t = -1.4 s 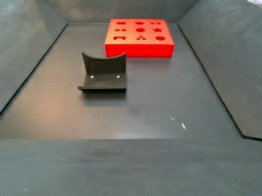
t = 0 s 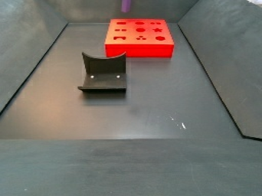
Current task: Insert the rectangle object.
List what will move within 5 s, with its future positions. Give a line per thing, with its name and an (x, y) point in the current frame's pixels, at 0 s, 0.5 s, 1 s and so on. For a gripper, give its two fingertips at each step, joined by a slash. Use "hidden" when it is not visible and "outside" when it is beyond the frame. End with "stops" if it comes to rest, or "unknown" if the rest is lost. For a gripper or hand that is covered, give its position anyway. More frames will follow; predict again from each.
purple rectangular peg: (126, 5) (130, 6) (134, 6) (136, 7) (130, 9) (122, 9) (120, 10) (121, 11) stops
robot gripper: outside outside outside outside (129, 1)/(129, 0) (122, 1)/(122, 0) (120, 3)/(120, 1) (120, 5)/(121, 3) (119, 6)/(120, 4) stops

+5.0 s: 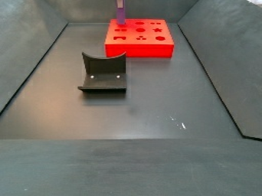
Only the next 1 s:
purple rectangular peg: (121, 13) (120, 17) (120, 20)
robot gripper: (120, 7)/(121, 5) (119, 15)/(120, 12) (119, 20)/(120, 17)

